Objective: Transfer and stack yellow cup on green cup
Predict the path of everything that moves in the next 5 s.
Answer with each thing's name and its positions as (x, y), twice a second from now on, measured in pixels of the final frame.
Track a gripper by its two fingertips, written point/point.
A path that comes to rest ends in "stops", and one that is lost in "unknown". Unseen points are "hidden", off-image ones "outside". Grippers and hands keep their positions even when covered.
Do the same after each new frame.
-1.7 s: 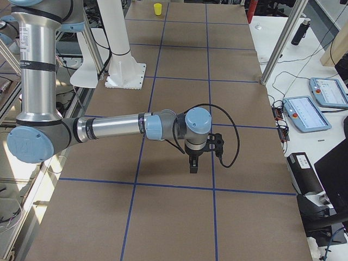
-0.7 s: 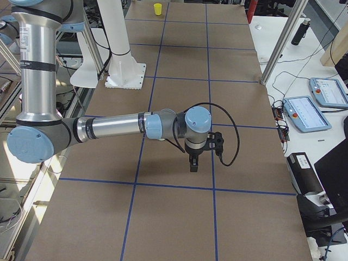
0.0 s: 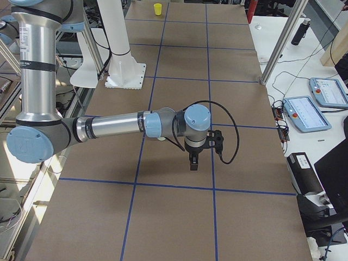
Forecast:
robot's left gripper: outside outside/(173, 0) (156, 2)/(165, 7) (152, 8)/(161, 11) (149, 11)/(157, 13) (149, 11)/(158, 12) (150, 10)/(158, 12) (153, 9)/(162, 11) stops

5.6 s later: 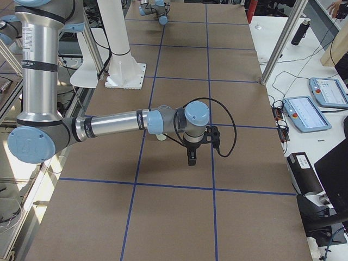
yellow cup: hidden hidden hidden hidden hidden (216, 2) (215, 6) (214, 11) (207, 14) (199, 23) (192, 34)
robot's left gripper: (155, 8)/(163, 9) (156, 7)/(163, 8) (158, 6)/(164, 7) (178, 2)/(185, 4) outside outside/(225, 3) (224, 9)/(227, 12) (216, 14)/(216, 15) (206, 20)/(203, 20) (202, 25)/(198, 25) (196, 38)/(191, 38)
robot's right gripper: (189, 145)/(190, 162) (189, 144)/(191, 162) (189, 144)/(191, 162) (190, 143)/(191, 161) (191, 143)/(192, 161) (193, 141)/(195, 158) (197, 131)/(201, 147) (198, 123)/(202, 139) (205, 98)/(207, 112) (203, 74)/(206, 87) (199, 57)/(200, 69)

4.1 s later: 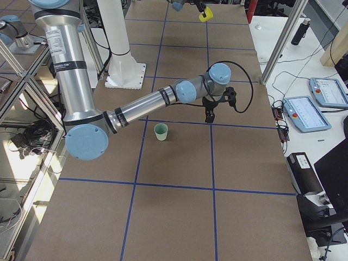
yellow cup: (206, 15) (198, 25) (190, 35) (183, 46) (180, 49) (178, 52) (177, 55) stops
robot's left gripper: (205, 21)/(201, 21) (201, 26)/(197, 26) (194, 41)/(189, 41) (185, 52)/(180, 52) (181, 55)/(176, 55) (179, 57)/(174, 57) stops
robot's right gripper: (205, 92)/(207, 107) (203, 71)/(205, 84) (197, 55)/(199, 67) (191, 51)/(192, 63) (190, 47)/(190, 59) (188, 43)/(188, 54) (187, 46)/(187, 56) (187, 51)/(186, 60) (184, 52)/(184, 61) (181, 53)/(181, 62) (179, 54)/(179, 63)

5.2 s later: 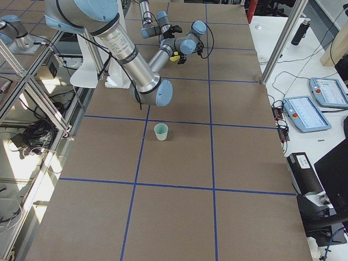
yellow cup: (175, 56) (175, 56) (174, 56) (174, 56) (174, 57) (173, 57) (173, 58) (172, 58) (186, 62) (200, 66) (201, 78)
robot's left gripper: (179, 57)/(173, 57) (179, 58)/(174, 57) (179, 58)/(174, 57) (179, 58)/(173, 57) (179, 58)/(174, 58) (179, 58)/(173, 58) (179, 58)/(173, 57) (180, 57)/(172, 56) (180, 56)/(173, 55) (188, 50)/(182, 50) (205, 35)/(202, 38)
robot's right gripper: (178, 55)/(178, 64) (178, 56)/(178, 63) (177, 57)/(177, 62) (177, 57)/(177, 62) (177, 59)/(177, 62) (176, 60)/(176, 62) (176, 61)/(176, 62) (175, 62)/(175, 62) (184, 65)/(184, 66) (202, 70)/(202, 70) (214, 77)/(214, 78)

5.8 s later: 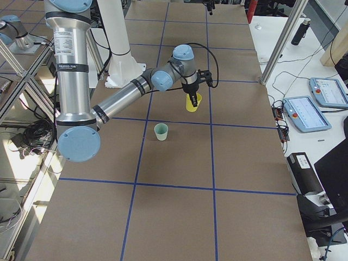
yellow cup: (193, 102) (178, 111) (172, 116) (169, 119) (165, 123) (160, 129) (162, 129) (162, 130) (162, 130) (162, 130) hidden
robot's left gripper: (214, 10)/(211, 15) (214, 8)/(211, 13) (214, 8)/(211, 14) (214, 8)/(211, 14) (214, 8)/(211, 14) (214, 8)/(211, 13) (214, 4)/(212, 10) outside outside outside outside
robot's right gripper: (195, 105)/(196, 106) (177, 116)/(178, 117) (170, 119)/(170, 120) (168, 124)/(168, 125) (167, 127)/(167, 127) (167, 125)/(167, 129) (169, 119)/(169, 131) (178, 116)/(178, 129) (197, 119)/(196, 133) (201, 135)/(202, 151) (196, 144)/(197, 161)

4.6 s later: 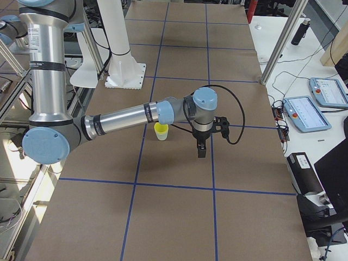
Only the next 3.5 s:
robot's right gripper: (199, 139)/(201, 155) (195, 147)/(196, 164) (192, 158)/(195, 176) (190, 163)/(193, 182) (189, 164)/(192, 183) (190, 163)/(193, 183) stops

